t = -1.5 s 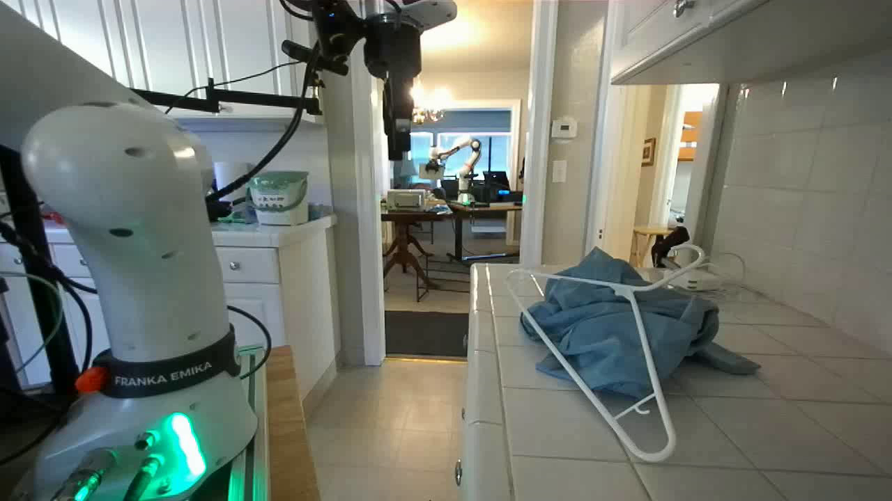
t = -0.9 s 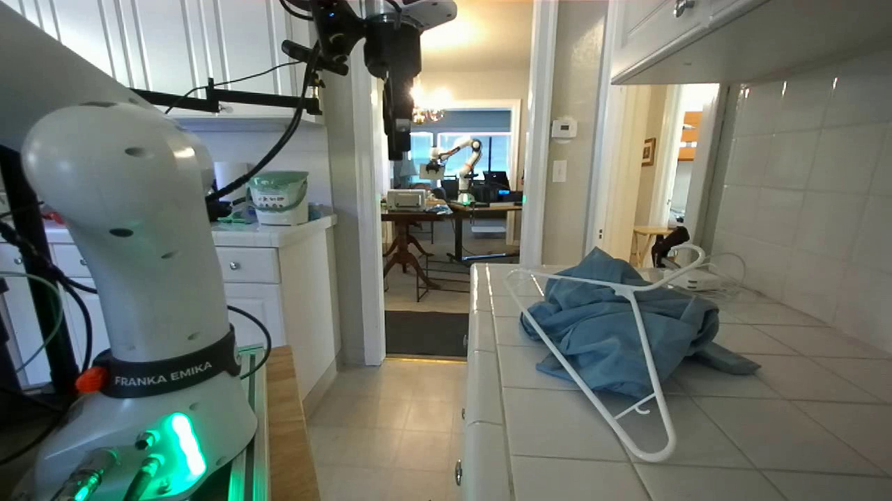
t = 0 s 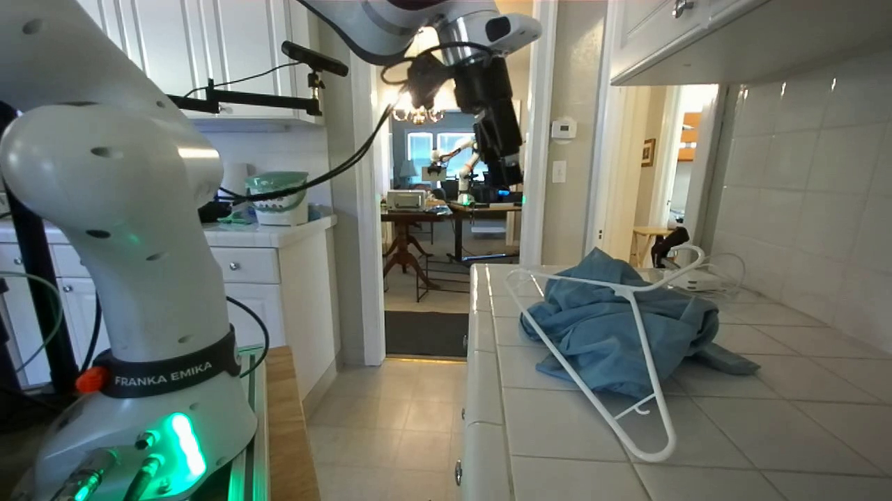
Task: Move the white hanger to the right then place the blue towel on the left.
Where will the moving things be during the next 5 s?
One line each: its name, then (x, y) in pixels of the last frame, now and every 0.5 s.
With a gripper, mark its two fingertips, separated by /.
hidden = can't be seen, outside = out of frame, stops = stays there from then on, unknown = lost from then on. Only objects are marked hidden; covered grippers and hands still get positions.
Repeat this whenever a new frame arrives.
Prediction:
white plastic hanger: (610, 342) (610, 342) (610, 342) (610, 342) (610, 342) (610, 342) (614, 344) (642, 361) (669, 377) (692, 391) (696, 397)
gripper: (516, 183)/(502, 185) (607, 215)/(577, 205) (621, 240)/(588, 218) (627, 239)/(592, 218) (645, 269)/(607, 246) (667, 281)/(628, 257) (670, 297)/(643, 275) (670, 298)/(662, 291) (732, 317)/(729, 313) (859, 382)/(857, 375) (872, 448)/(877, 442)

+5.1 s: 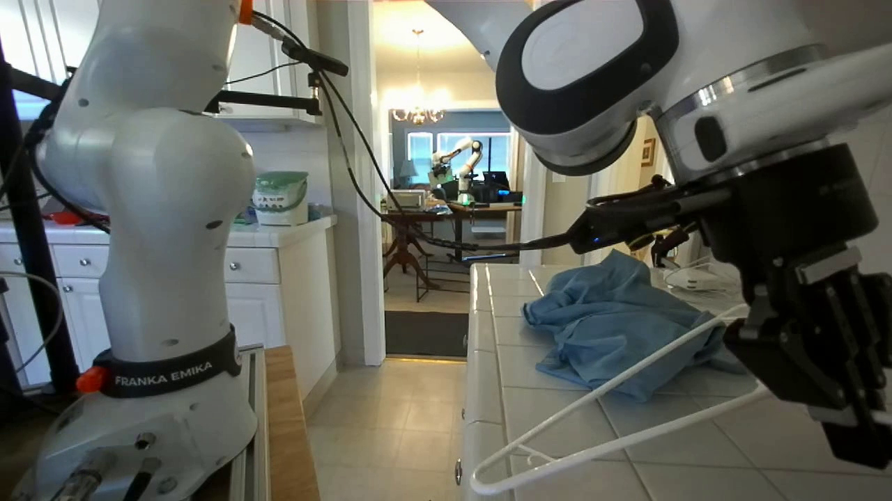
white plastic hanger: (697, 398) (694, 422) (691, 447) (713, 445) (700, 436) (692, 430) stops
gripper: (868, 456)/(875, 450) outside outside outside outside outside (739, 472)/(783, 474) (734, 343)/(800, 328) (665, 259)/(708, 241) (621, 252)/(655, 239) (615, 253)/(648, 240)

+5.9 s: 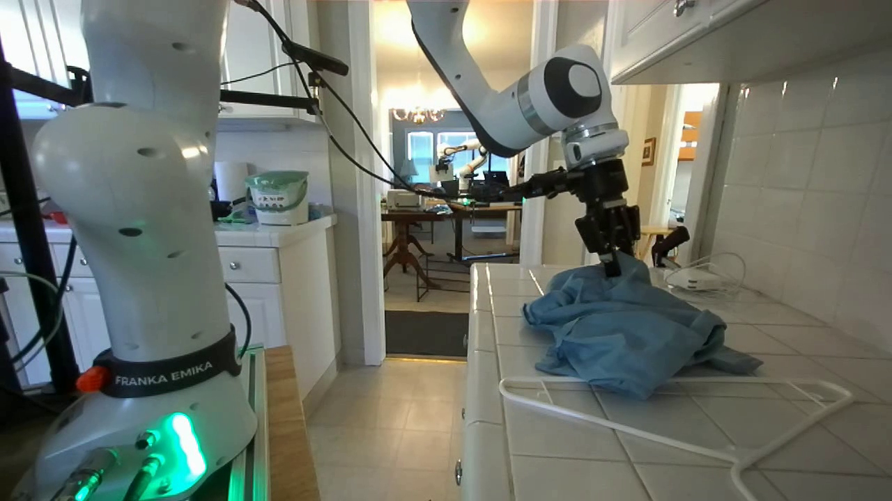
blue towel: (627, 327) (627, 323) (626, 310) (602, 279) (596, 274) (591, 249) (582, 225) (587, 228) (608, 257) (606, 271) (606, 277)
gripper: (615, 274)/(631, 268) (616, 261)/(617, 261) (614, 238)/(615, 238) (592, 217)/(593, 216) (583, 219)/(584, 219) (592, 184)/(592, 184) (577, 137)/(577, 137) (602, 130)/(602, 130) (616, 178)/(616, 178) (621, 199)/(620, 199) (599, 222)/(597, 221)

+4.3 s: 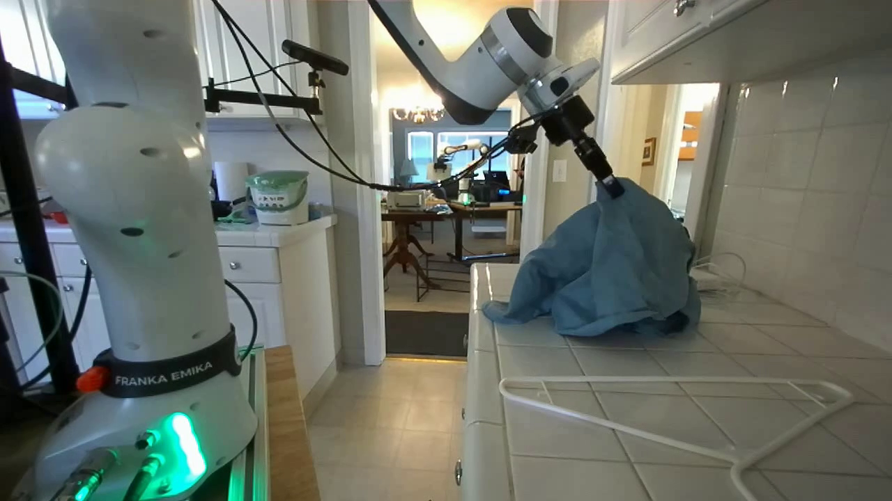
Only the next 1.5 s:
gripper: (618, 193)/(618, 193) (612, 208)/(611, 208) (611, 214)/(600, 211) (597, 173)/(572, 170)

